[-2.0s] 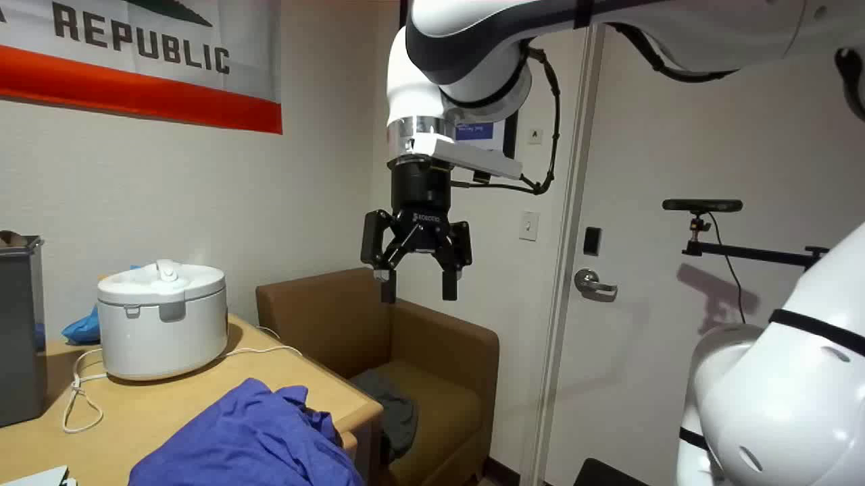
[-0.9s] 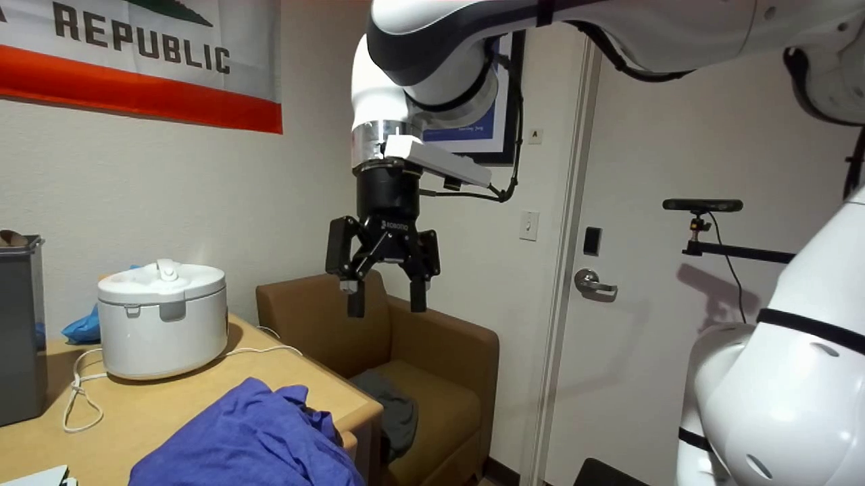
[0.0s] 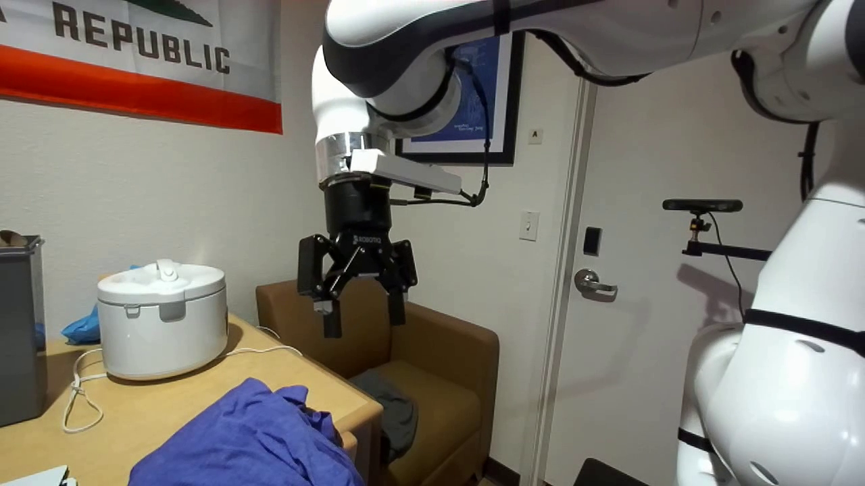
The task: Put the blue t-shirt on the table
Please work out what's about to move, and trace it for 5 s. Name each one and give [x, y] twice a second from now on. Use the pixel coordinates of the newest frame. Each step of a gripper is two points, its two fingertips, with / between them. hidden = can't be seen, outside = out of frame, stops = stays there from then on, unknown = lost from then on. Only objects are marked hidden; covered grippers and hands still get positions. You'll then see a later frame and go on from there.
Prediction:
blue t-shirt: [253, 446] [253, 446] [253, 446] [253, 446] [253, 446] [252, 446] [250, 445] [250, 430] [261, 408] [291, 383] [297, 366]
gripper: [393, 326]/[334, 337] [350, 347]/[286, 372] [294, 341]/[231, 371] [261, 363]/[193, 392] [251, 395]/[176, 417] [250, 418]/[196, 433] [255, 413]/[249, 415] [256, 366]/[252, 367] [281, 310]/[277, 310] [315, 271]/[311, 271] [329, 240]/[326, 240]

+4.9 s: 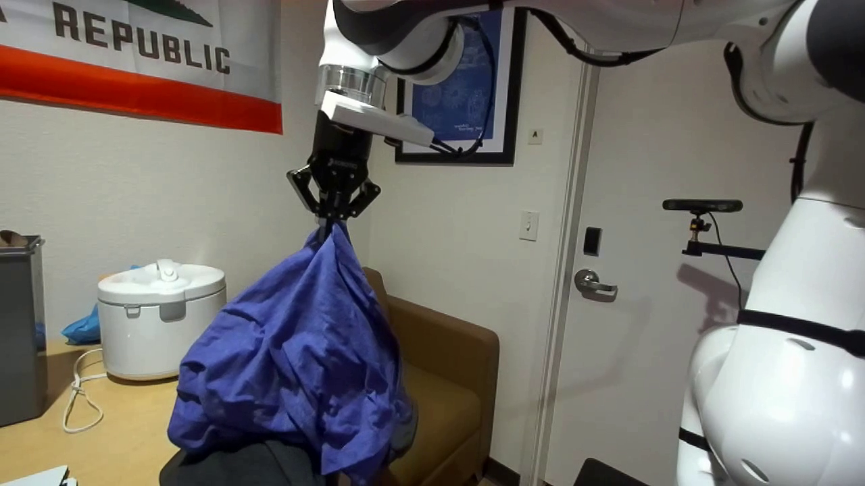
blue t-shirt: [296, 367] [304, 358] [312, 350] [317, 347] [318, 328] [325, 319] [335, 312] [341, 306] [344, 296] stops
gripper: [327, 243]/[324, 243] [340, 224]/[337, 223] [343, 221]/[340, 221] [351, 219]/[348, 218] [353, 202]/[350, 202] [348, 187]/[345, 187] [354, 182]/[352, 181] [360, 184]/[357, 184] [358, 173]/[356, 172] [357, 172]/[354, 171] [349, 176]/[347, 176]

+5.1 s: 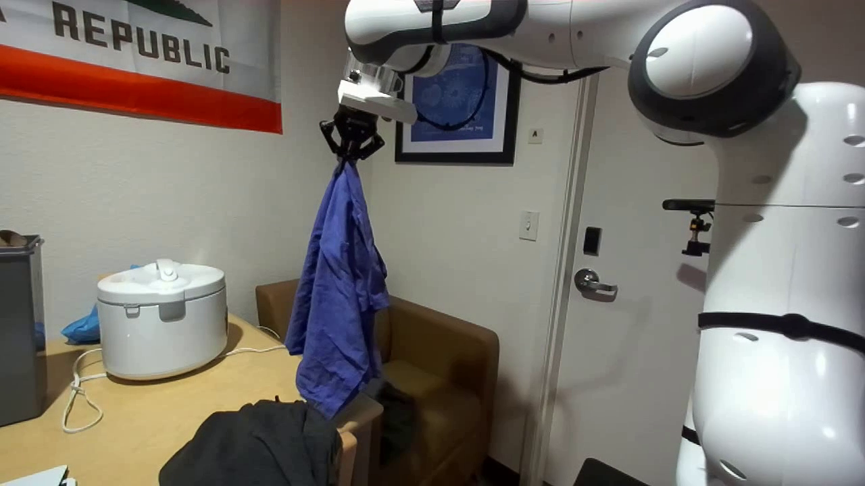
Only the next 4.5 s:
blue t-shirt: [338, 296] [322, 303] [306, 311] [295, 319] [291, 329] [291, 332] [289, 354] [291, 372] [291, 382] [291, 382]
gripper: [343, 174]/[341, 173] [313, 170]/[311, 170] [305, 202]/[303, 201] [290, 221]/[287, 221] [286, 241]/[283, 240] [286, 245]/[284, 245] [288, 282]/[286, 282] [295, 327]/[293, 328] [290, 356]/[288, 356] [291, 352]/[288, 352]

